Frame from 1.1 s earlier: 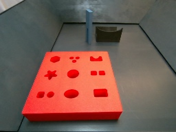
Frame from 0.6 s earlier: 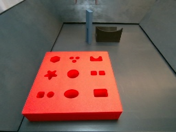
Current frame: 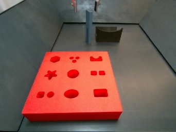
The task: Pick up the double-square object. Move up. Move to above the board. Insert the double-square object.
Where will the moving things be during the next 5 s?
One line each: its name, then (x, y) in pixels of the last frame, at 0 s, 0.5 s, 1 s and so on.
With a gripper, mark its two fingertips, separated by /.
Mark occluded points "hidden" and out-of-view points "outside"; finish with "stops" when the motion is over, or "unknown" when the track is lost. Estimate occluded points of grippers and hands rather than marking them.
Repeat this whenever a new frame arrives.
blue double-square peg: (89, 27) (89, 27) (88, 27) (88, 26) (87, 19) (85, 11) (81, 2) (78, 0) (78, 0) (82, 1) (94, 6)
gripper: (95, 12)/(78, 13) (93, 19)/(83, 20) (91, 19)/(84, 20) (92, 19)/(84, 20) (92, 11)/(84, 11) outside/(80, 0) outside outside outside outside outside

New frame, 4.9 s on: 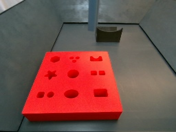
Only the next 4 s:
blue double-square peg: (93, 5) (98, 12) (103, 18) (108, 25) (111, 32) (110, 39) (106, 47) (101, 50) (99, 52)
gripper: outside outside outside (122, 12)/(112, 8) (122, 20)/(115, 15) (124, 33)/(120, 25) (116, 42)/(113, 34) (111, 45)/(108, 37) (108, 53)/(105, 44)

